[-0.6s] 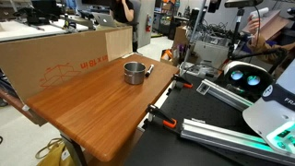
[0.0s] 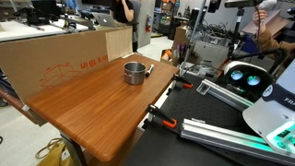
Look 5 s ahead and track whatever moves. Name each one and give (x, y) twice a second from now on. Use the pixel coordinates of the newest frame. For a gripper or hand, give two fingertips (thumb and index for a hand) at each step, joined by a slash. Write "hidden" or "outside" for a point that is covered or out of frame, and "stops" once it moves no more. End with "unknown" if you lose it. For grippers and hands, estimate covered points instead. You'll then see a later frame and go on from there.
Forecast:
white VR controller: (265, 6) (259, 18) (254, 30) (249, 41) hidden hidden hidden hidden hidden hidden hidden
human hand on the right: (265, 12)/(257, 9) (260, 22)/(253, 21) (256, 32)/(248, 32) (251, 42)/(244, 44) (253, 49)/(247, 50) (254, 56)/(250, 57) (255, 59)/(251, 61) outside outside outside outside
gripper: (215, 9)/(212, 12) (216, 17)/(211, 19) (208, 30)/(200, 24) (191, 35)/(177, 23) (175, 42)/(159, 30) (167, 48)/(151, 40) (162, 58)/(146, 51) (160, 64)/(145, 59) (158, 69)/(143, 65) (154, 69)/(145, 68) (152, 69)/(148, 68)

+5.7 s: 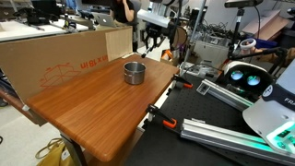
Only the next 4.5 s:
black and white marker: (147, 51) (150, 48) (150, 46) (144, 47) (143, 51) (142, 56) (137, 63) (135, 67) stops
white VR controller: (248, 46) (248, 45) (248, 45) (248, 48) (242, 54) (237, 60) (248, 61) (255, 56) (251, 40) (248, 28)
human hand on the right: (251, 49)/(243, 51) (250, 47)/(242, 49) (250, 46)/(241, 47) (248, 47)/(239, 48) (245, 53)/(238, 55) (243, 59)/(237, 61) (252, 60)/(245, 62) (257, 56)/(249, 57) (252, 42)/(243, 43) (251, 31)/(241, 35)
gripper: (151, 51)/(147, 50) (154, 42)/(150, 40) (153, 43)/(149, 42) (147, 42)/(143, 41) (147, 44)/(142, 44) (145, 49)/(140, 49) (142, 54)/(137, 54) (147, 53)/(132, 53) (147, 52)/(129, 52) (154, 47)/(133, 46)

